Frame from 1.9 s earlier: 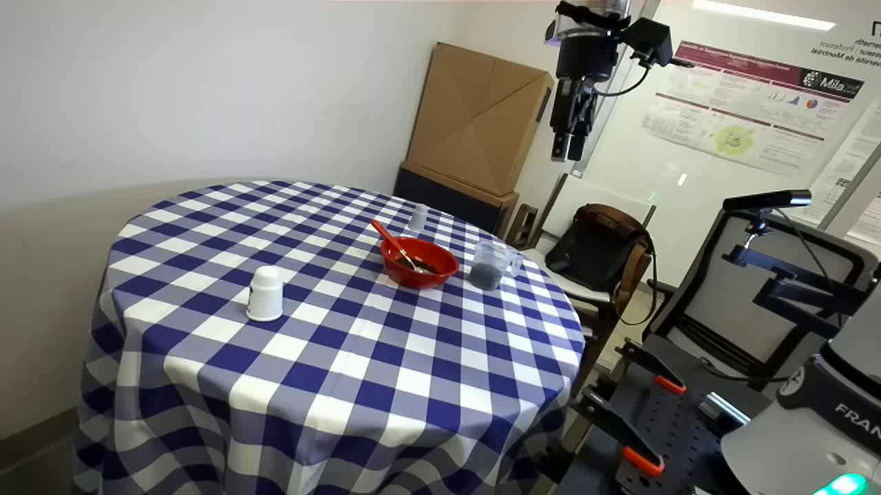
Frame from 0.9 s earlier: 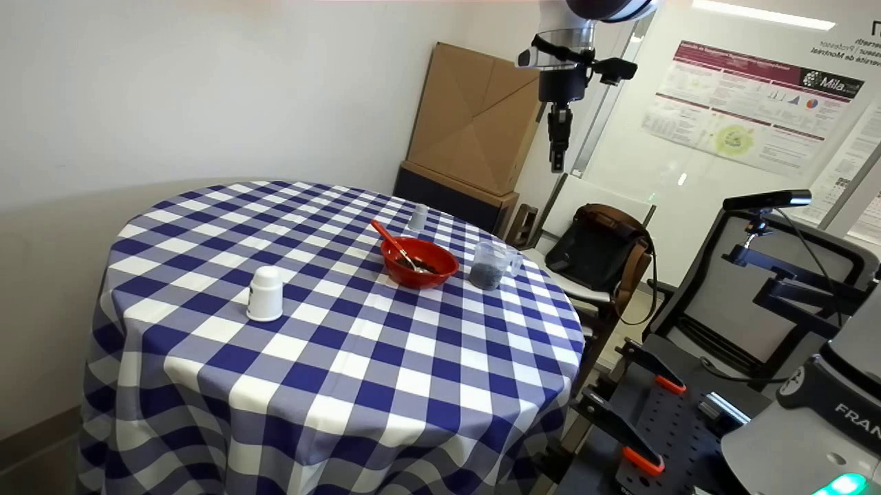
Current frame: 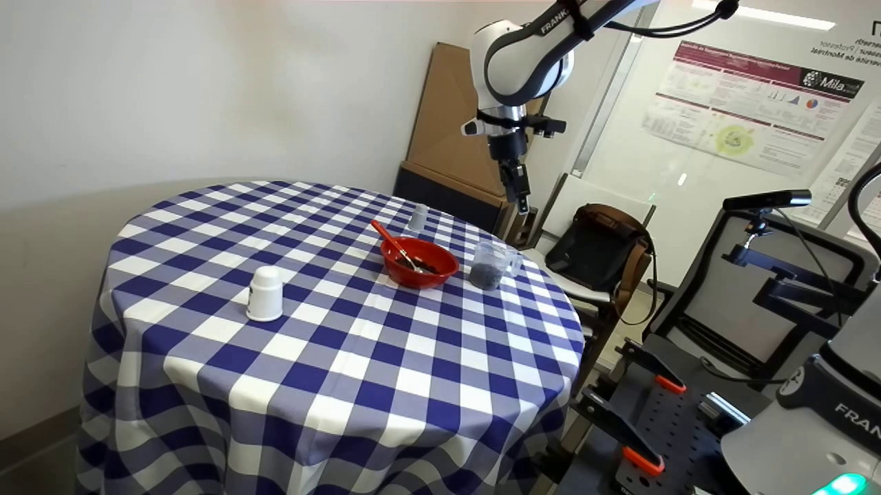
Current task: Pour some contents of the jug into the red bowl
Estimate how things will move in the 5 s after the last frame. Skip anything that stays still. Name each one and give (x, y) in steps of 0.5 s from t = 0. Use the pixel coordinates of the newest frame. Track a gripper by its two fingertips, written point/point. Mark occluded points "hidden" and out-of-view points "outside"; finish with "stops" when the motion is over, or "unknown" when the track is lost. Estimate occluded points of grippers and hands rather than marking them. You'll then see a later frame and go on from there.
gripper: (513, 201)/(524, 212) (507, 223)/(518, 235) (509, 234)/(521, 246) (511, 242)/(523, 254) (515, 250)/(524, 259) (518, 254)/(522, 258) (517, 253)/(521, 257) (512, 248)/(516, 251) (506, 240)/(515, 250) stops

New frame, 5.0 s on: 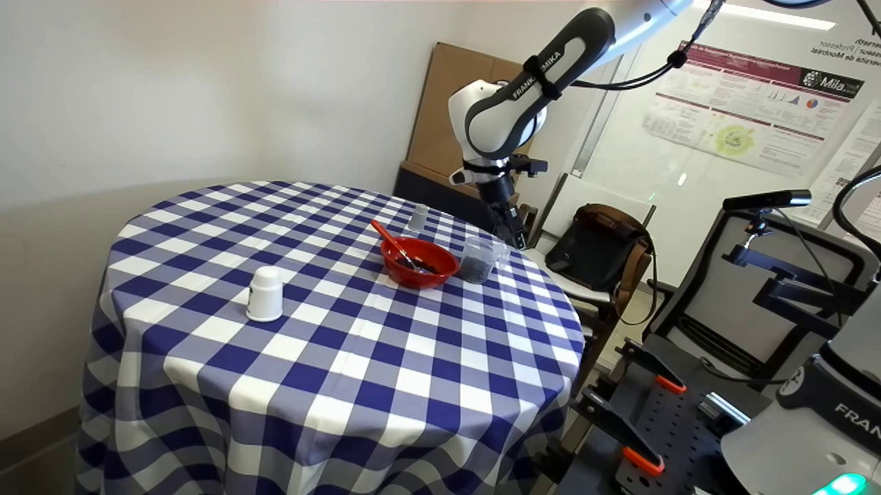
clear plastic jug with dark contents: (479, 260) (479, 260) (479, 260) (478, 259) (477, 258) (476, 257) (476, 257) (476, 257) (475, 256) (467, 234) (453, 199)
gripper: (507, 237)/(520, 248) (500, 235)/(514, 248) (503, 242)/(514, 251) (506, 247)/(510, 250) (506, 247)/(510, 250) (501, 241)/(513, 251) (497, 240)/(511, 252) (498, 247)/(508, 256) (500, 250)/(505, 254) (492, 227)/(497, 231) (475, 180)/(481, 186)

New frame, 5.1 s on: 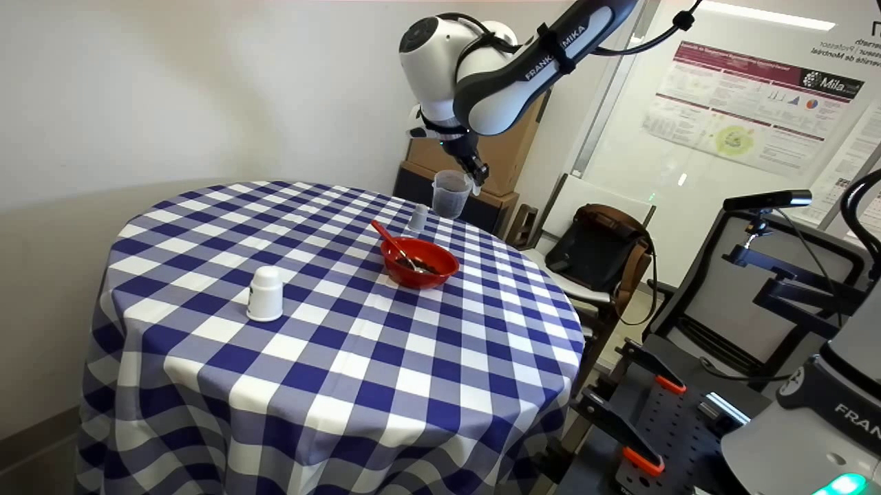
clear plastic jug with dark contents: (452, 194) (439, 195) hidden hidden hidden hidden hidden (443, 173) (446, 168) (447, 169) hidden
gripper: (473, 176)/(479, 182) (455, 170)/(463, 177) (443, 166)/(452, 174) (447, 163)/(456, 171) (443, 163)/(453, 170) (442, 157)/(451, 164) (443, 151)/(453, 159) (446, 147)/(456, 155) (448, 147)/(458, 155) (451, 149)/(461, 157) (462, 171)/(469, 180)

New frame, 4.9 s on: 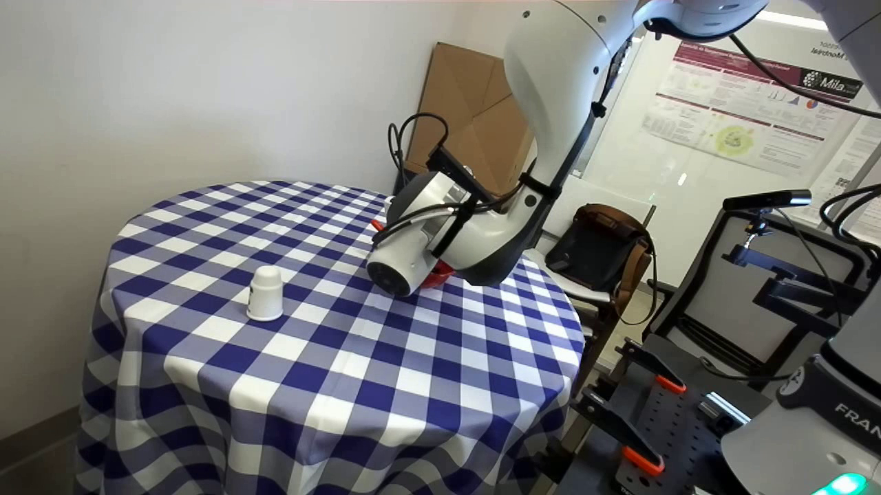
clear plastic jug with dark contents: hidden hidden hidden hidden (468, 228) (469, 234) (469, 240) (471, 243) stops
gripper: (460, 168)/(468, 177) (469, 185)/(475, 195) (478, 189)/(483, 198) (489, 190)/(493, 196) (495, 215)/(499, 219) (497, 241)/(500, 243) (499, 243)/(500, 244) (504, 241)/(504, 242) (505, 247)/(504, 249) (502, 230)/(497, 234) (497, 171)/(482, 169)

